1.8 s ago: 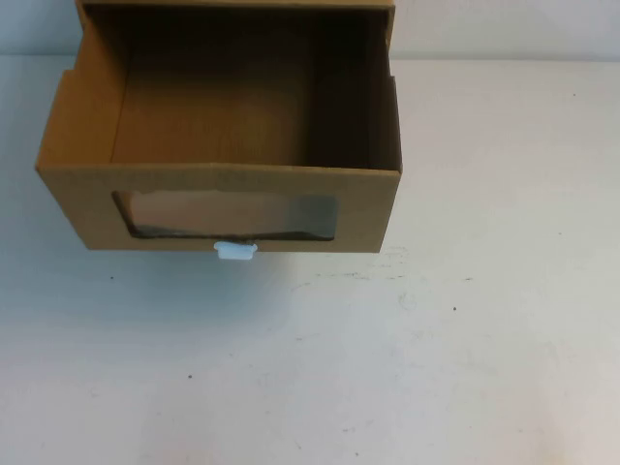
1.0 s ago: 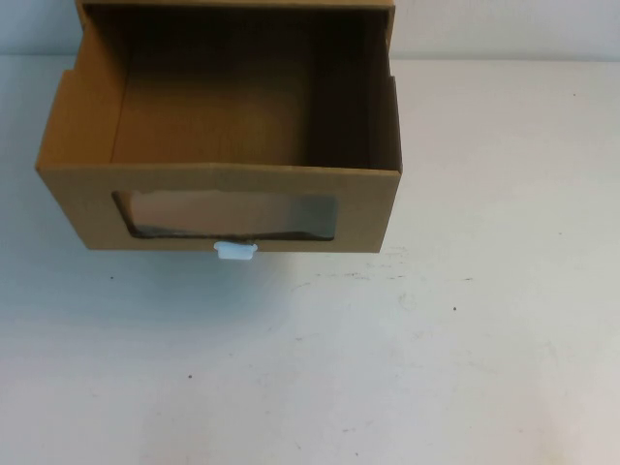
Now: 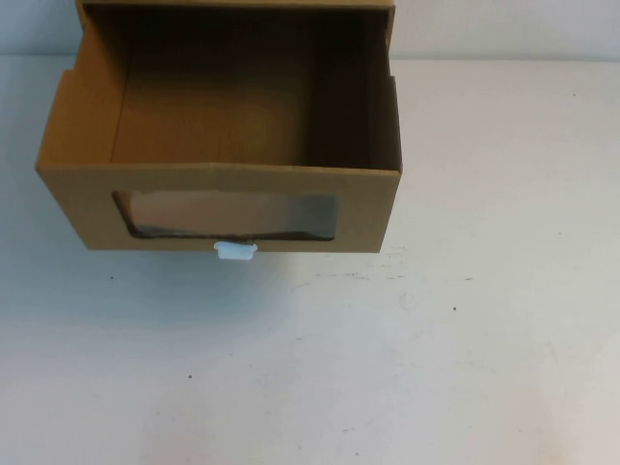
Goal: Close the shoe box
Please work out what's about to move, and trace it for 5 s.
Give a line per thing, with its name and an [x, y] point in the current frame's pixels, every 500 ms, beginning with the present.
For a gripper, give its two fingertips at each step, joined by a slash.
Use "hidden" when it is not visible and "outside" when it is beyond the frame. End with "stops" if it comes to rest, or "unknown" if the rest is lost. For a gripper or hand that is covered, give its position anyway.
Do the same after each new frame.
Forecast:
right gripper: outside outside outside outside outside outside outside outside [471, 251]/[474, 268] [339, 251]/[345, 270] [219, 232]/[227, 251]

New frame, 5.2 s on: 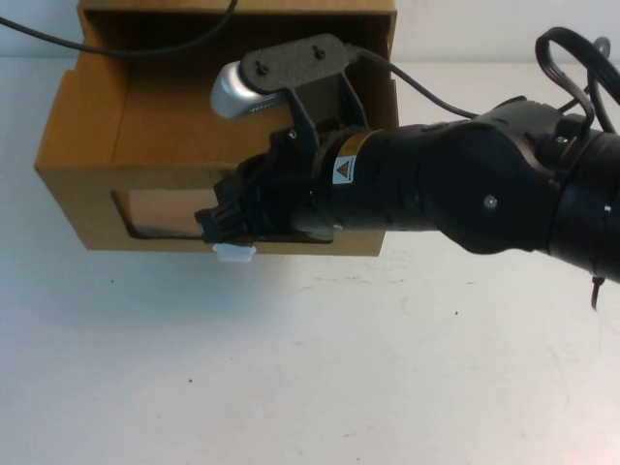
brown cardboard shoe box drawer with window: [225, 136] [229, 111] [234, 94] [239, 80] [241, 74] [241, 71] [239, 63] stops
right gripper: [198, 218]/[205, 237] [195, 151]/[201, 171] [204, 101]/[209, 119] [213, 64]/[216, 82] [217, 54]/[220, 73] [234, 46]/[237, 63] [305, 2]/[307, 14] outside outside outside outside

